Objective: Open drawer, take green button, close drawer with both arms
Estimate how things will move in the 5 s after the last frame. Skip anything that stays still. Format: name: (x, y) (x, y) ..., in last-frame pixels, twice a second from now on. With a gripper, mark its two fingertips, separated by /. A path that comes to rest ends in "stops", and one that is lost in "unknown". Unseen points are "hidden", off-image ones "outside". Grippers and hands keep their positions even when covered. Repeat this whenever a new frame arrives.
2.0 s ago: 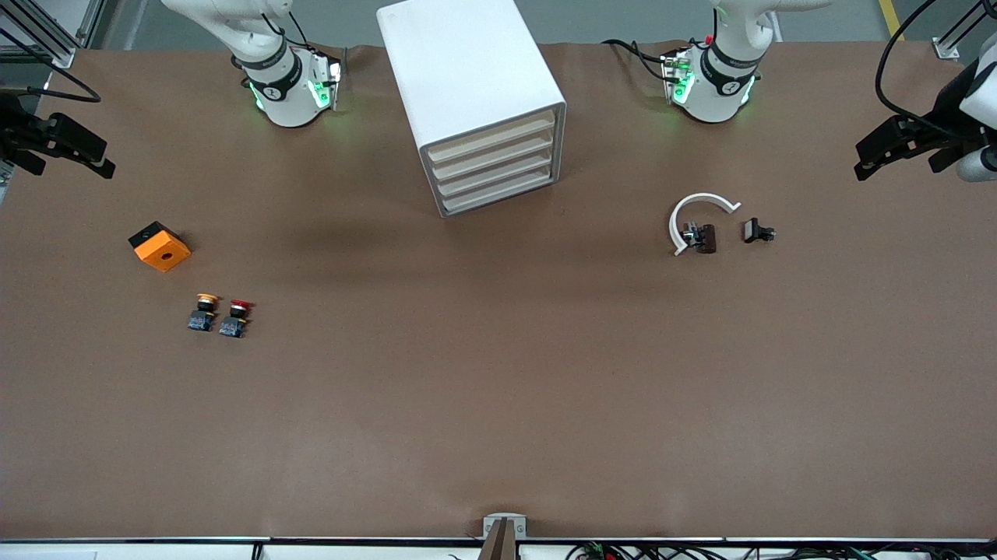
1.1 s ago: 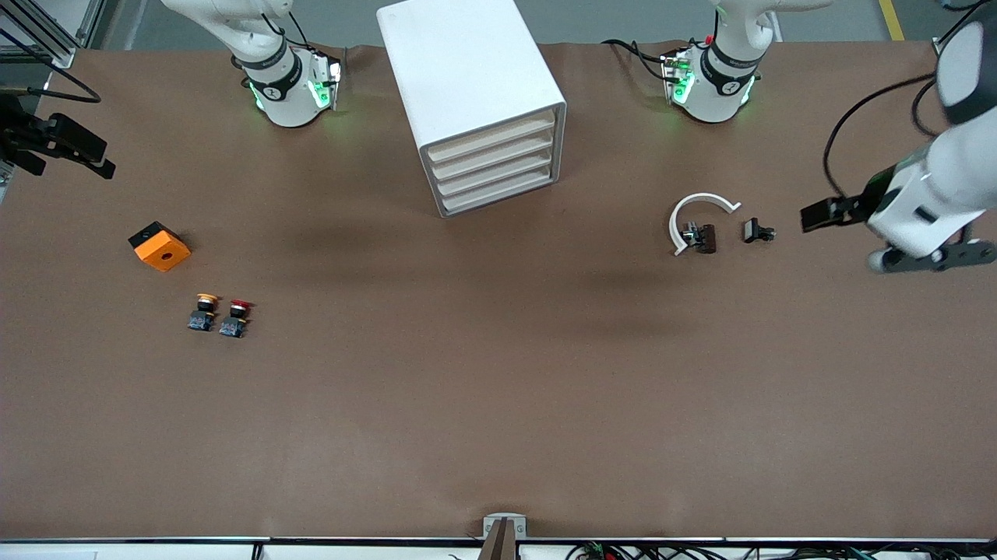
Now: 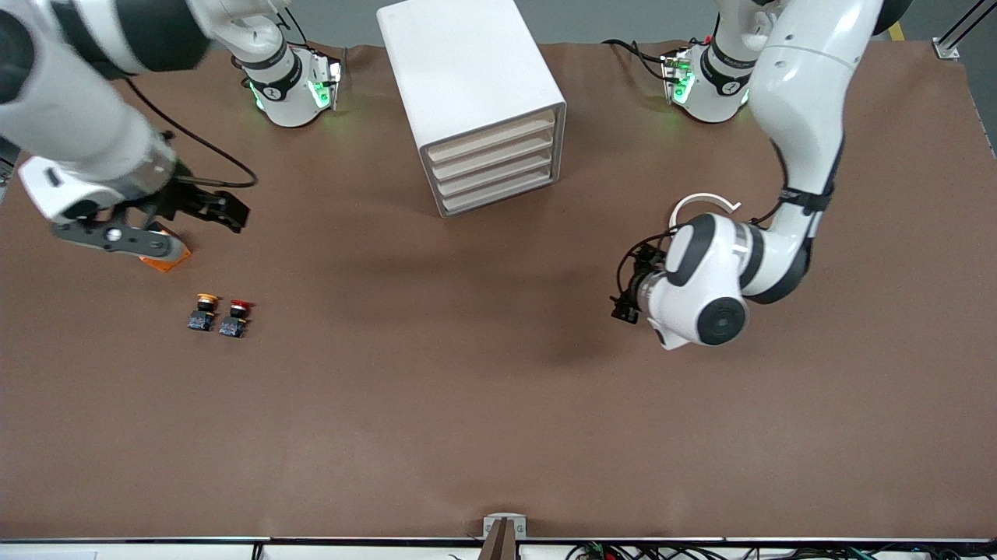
white drawer: (488, 152) (488, 152) (488, 152) (488, 152) (488, 152) (488, 152) (489, 156) (493, 165) (499, 179) (505, 193) (508, 199)
robot's left gripper: (616, 297)/(633, 257) (566, 275)/(567, 236) (522, 237)/(523, 202) (509, 211)/(508, 187) (501, 188)/(500, 171) (498, 177)/(496, 163) (497, 172)/(497, 168) (505, 187)/(505, 183) (518, 215)/(517, 211) (526, 241)/(523, 226) (560, 283)/(552, 251)
robot's right gripper: (174, 214)/(235, 225) (274, 207)/(332, 218) (296, 201)/(348, 219) (296, 202)/(346, 224) (298, 202)/(347, 223) (297, 203)/(346, 226) (299, 203)/(348, 225) (330, 196)/(375, 224) (388, 186)/(430, 216) (434, 181)/(473, 211) (456, 189)/(492, 218)

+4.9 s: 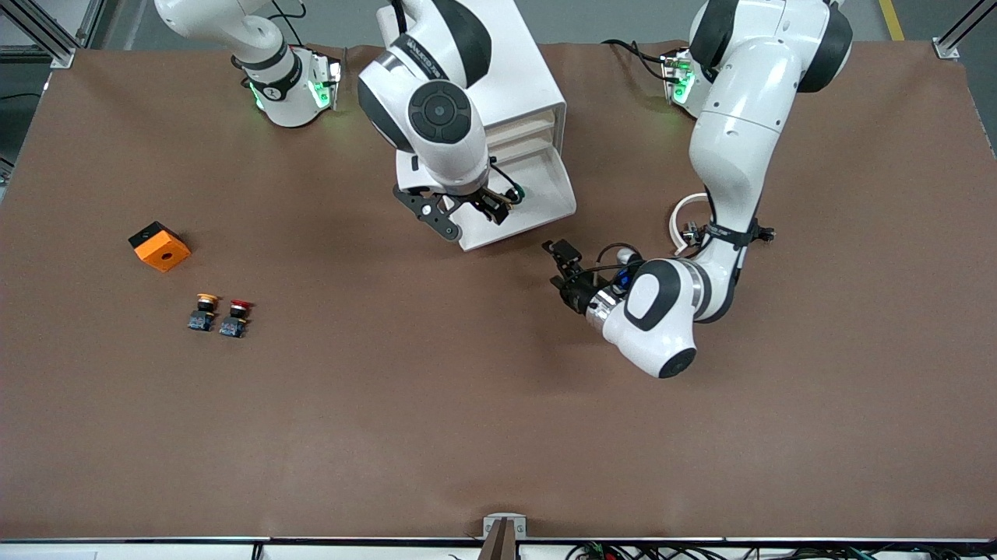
white drawer: (508, 199) (508, 199) (508, 199) (508, 199) (508, 199) (508, 199) (508, 199) (508, 199) (502, 188) (493, 166) (488, 152)
green button: (514, 194) (514, 194) hidden hidden hidden hidden hidden hidden (386, 216) (334, 233) (274, 262)
robot's left gripper: (553, 278)/(546, 245) (606, 319)/(599, 279) (628, 319)/(648, 275) (630, 300)/(664, 266) (611, 286)/(645, 260) (587, 272)/(623, 251) (571, 260)/(607, 242) (559, 241)/(595, 227) (542, 223)/(579, 212) (523, 194)/(558, 184) (517, 184)/(553, 175)
robot's right gripper: (454, 186)/(490, 215) (475, 188)/(508, 217) (479, 191)/(510, 219) (482, 191)/(513, 217) (487, 193)/(515, 217) (495, 200)/(508, 212) (495, 204)/(509, 216) (467, 206)/(482, 219) (395, 215)/(415, 225) (321, 244)/(343, 250) (251, 277)/(273, 279)

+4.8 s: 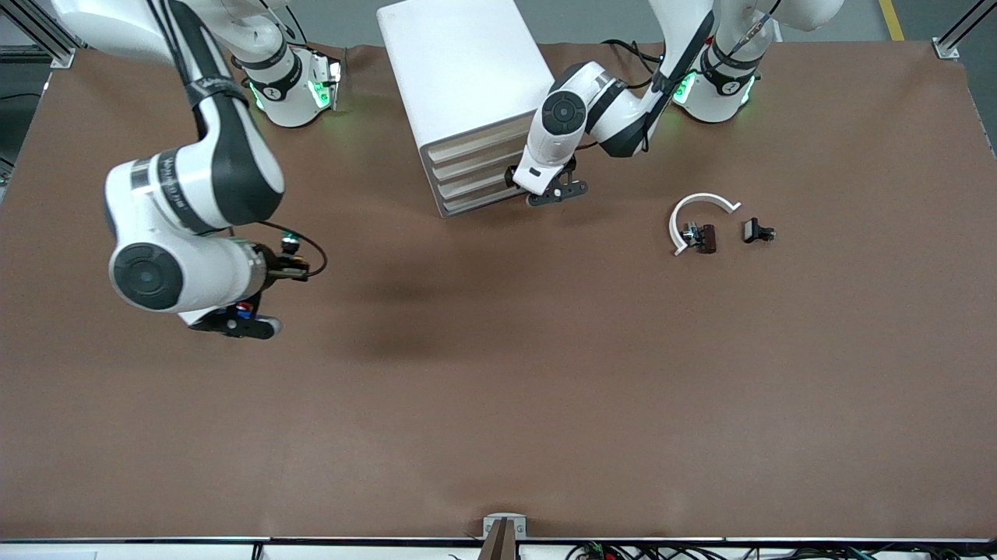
green button: (288, 247) (257, 281) (254, 313) (256, 329) (260, 328) (265, 323) stops
robot's left gripper: (517, 184)/(553, 175) (517, 184)/(553, 175) (543, 237)/(581, 225) (634, 299)/(674, 281) (749, 316)/(794, 295) (837, 270)/(895, 257) (864, 191)/(932, 183) (859, 171)/(927, 165) stops
robot's right gripper: (280, 260)/(302, 264) (238, 297)/(259, 298) (246, 330)/(265, 330) (245, 344)/(265, 344) (248, 342)/(267, 343) (254, 333)/(272, 333) (252, 330)/(276, 331) (239, 319)/(281, 320) (215, 293)/(262, 294) (177, 258)/(230, 259) (124, 204)/(184, 207)

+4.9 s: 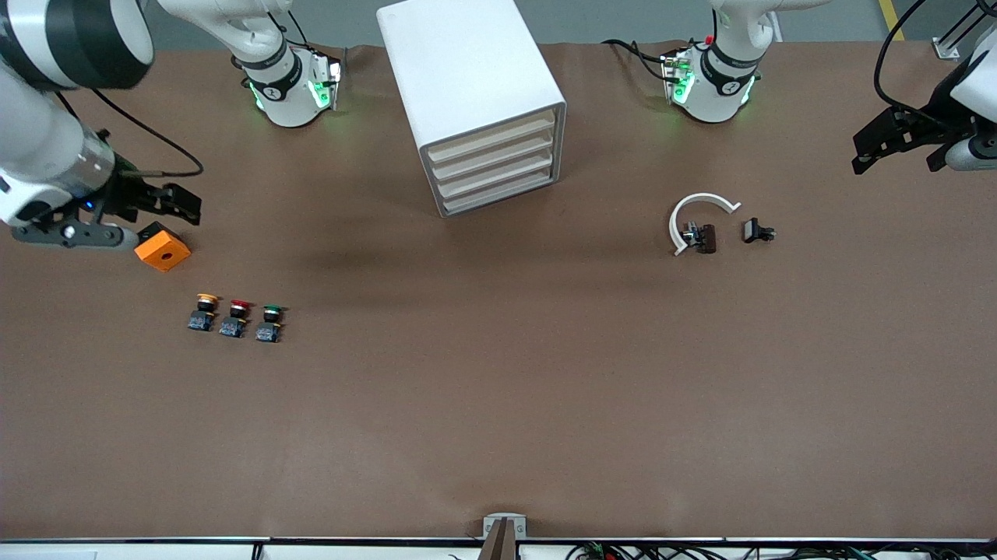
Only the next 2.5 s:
robot's right gripper: (140, 218)/(197, 221) (88, 191)/(148, 193) (50, 175)/(116, 178) (35, 173)/(102, 176) stops

